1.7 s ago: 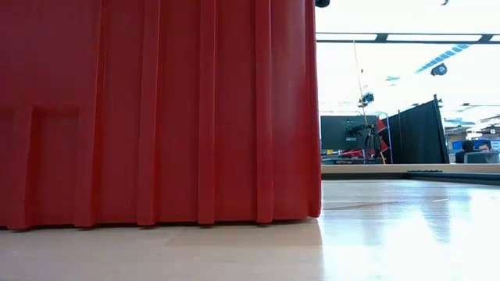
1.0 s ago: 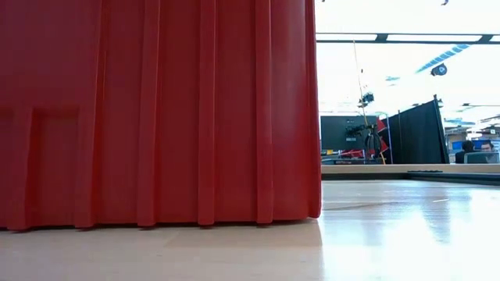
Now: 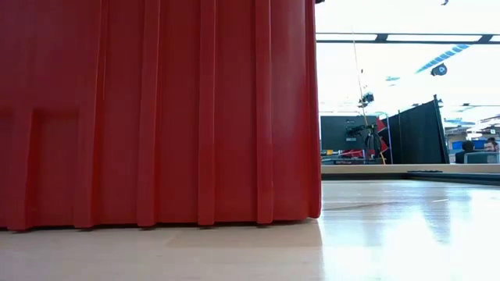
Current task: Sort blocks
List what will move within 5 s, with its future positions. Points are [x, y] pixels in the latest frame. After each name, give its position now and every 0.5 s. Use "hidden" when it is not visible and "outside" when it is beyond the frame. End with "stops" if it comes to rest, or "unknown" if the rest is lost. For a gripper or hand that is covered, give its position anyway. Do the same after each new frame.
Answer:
red ribbed plastic bin: [156, 109] [156, 109] [156, 109] [156, 109] [178, 110] [213, 112] [236, 115] [248, 116] stops

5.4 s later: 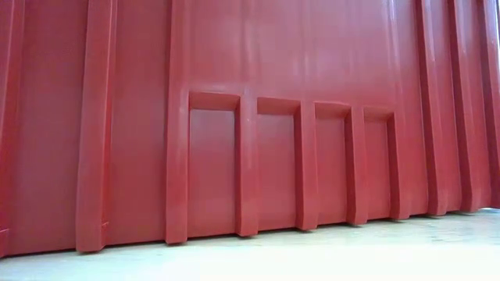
red ribbed plastic bin: [248, 116] [242, 117] [245, 125] [247, 133] [250, 140] [250, 137] stops

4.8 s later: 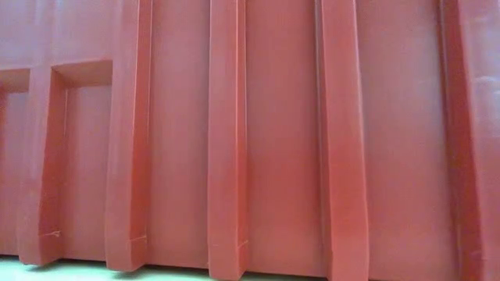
red ribbed plastic bin: [250, 134] [250, 134] [250, 134] [250, 134] [250, 134] [248, 134] [245, 135] [242, 135] stops

